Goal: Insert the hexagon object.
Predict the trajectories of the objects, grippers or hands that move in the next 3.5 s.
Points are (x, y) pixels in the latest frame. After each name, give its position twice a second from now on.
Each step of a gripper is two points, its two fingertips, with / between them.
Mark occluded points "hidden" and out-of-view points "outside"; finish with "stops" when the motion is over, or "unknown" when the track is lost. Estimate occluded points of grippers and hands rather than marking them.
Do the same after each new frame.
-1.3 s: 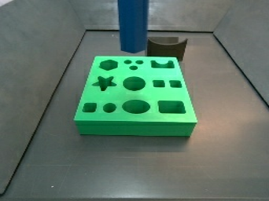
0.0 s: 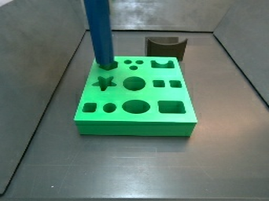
blue hexagonal peg: (100, 28) (103, 31) (106, 35) (106, 35) (105, 36) (101, 43) (100, 48) (99, 50)
robot gripper: (86, 13)/(110, 13) (89, 17)/(113, 17) (92, 20)/(117, 20) (92, 20)/(117, 20) (92, 21)/(116, 21) (88, 29)/(112, 29) (87, 35)/(111, 35) (86, 36)/(111, 36)

